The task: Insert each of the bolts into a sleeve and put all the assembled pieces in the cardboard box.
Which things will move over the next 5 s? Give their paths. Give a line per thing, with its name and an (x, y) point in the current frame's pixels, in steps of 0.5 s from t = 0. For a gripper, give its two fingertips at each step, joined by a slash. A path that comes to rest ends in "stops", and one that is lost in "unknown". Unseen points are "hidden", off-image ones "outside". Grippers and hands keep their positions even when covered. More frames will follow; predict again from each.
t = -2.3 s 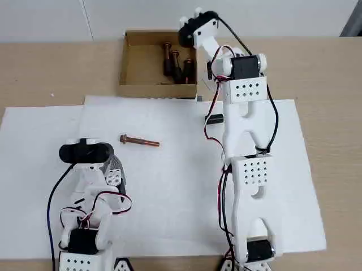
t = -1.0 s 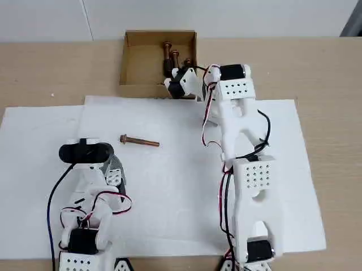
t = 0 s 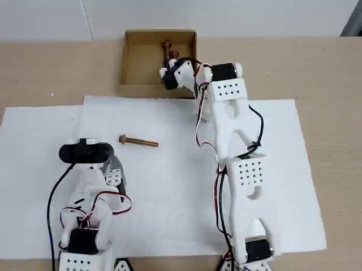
copper-colored bolt: (139, 141) (139, 141) (139, 141) (139, 141) (139, 141) (139, 141) (139, 142) (139, 143) (139, 143) (141, 135) (143, 127)
black cylindrical sleeve: hidden hidden hidden hidden (250, 159) (271, 160) (271, 160) (271, 160) (271, 160) (268, 158) (265, 157)
left gripper: (105, 146)/(110, 147) (105, 146)/(110, 147) (101, 145)/(107, 145) (93, 140)/(101, 141) (93, 134)/(106, 132) (103, 135)/(119, 124) (109, 137)/(122, 128) (116, 140)/(125, 132) (122, 142)/(128, 135) (127, 130)/(133, 125) (132, 118)/(139, 115)
right gripper: (210, 121)/(217, 113) (215, 120)/(223, 115) (225, 131)/(234, 129) (239, 155)/(249, 156) (245, 161)/(255, 162) (266, 161)/(276, 164) (266, 161)/(276, 164) (266, 161)/(276, 164) (266, 161)/(276, 164) (263, 160)/(273, 163) (260, 159)/(270, 161)

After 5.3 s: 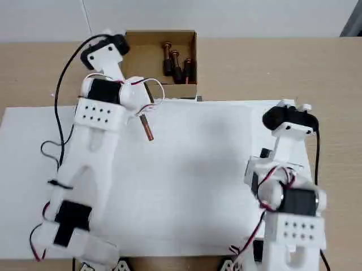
copper-colored bolt: (144, 122) (146, 129) (147, 136) (159, 146) (158, 146) (159, 145) (161, 146) (170, 157) (172, 160) (176, 163) hidden
black cylindrical sleeve: (264, 156) (240, 154) (216, 152) (192, 159) (176, 162) (172, 165) (174, 161) (176, 162) (176, 163) (176, 162) hidden
left gripper: (135, 111)/(142, 108) (136, 117)/(144, 115) (138, 123)/(146, 121) (149, 134)/(159, 132) (145, 136)/(158, 135) (145, 134)/(159, 134) (147, 135)/(161, 135) (158, 146)/(171, 146) (158, 147)/(173, 149) (151, 146)/(169, 148) (141, 146)/(158, 148)
right gripper: (258, 158)/(269, 160) (234, 157)/(245, 158) (210, 157)/(222, 155) (186, 167)/(197, 160) (172, 168)/(183, 160) (169, 171)/(179, 162) (170, 167)/(180, 157) (170, 167)/(180, 157) (170, 167)/(180, 157) (170, 167)/(180, 157) (171, 147)/(181, 138)

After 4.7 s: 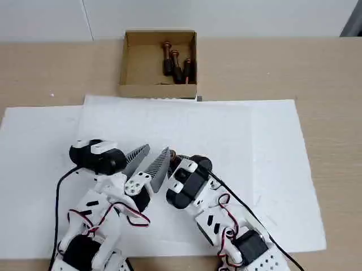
copper-colored bolt: (178, 164) hidden hidden hidden hidden hidden hidden (169, 76) stops
black cylindrical sleeve: (176, 162) hidden hidden hidden hidden hidden hidden (170, 74) stops
left gripper: (148, 145)/(168, 148) (136, 146)/(151, 148) (124, 148)/(134, 149) (114, 148)/(120, 149) stops
right gripper: (170, 167)/(180, 157) (172, 134)/(182, 126) (175, 101)/(184, 95) (175, 75)/(185, 70) (167, 76)/(177, 70) (171, 76)/(182, 70) (183, 76)/(195, 70) (194, 76)/(208, 70) (222, 95)/(236, 92) (232, 125)/(245, 123) (229, 148)/(241, 146)

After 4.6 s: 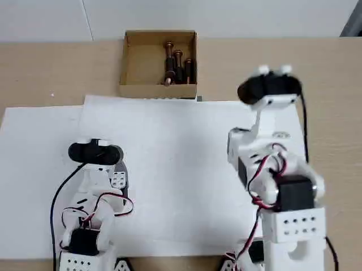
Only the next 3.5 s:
right gripper: (233, 132)/(246, 130) (228, 152)/(240, 151) (232, 160)/(242, 159) (236, 165)/(244, 163) stops

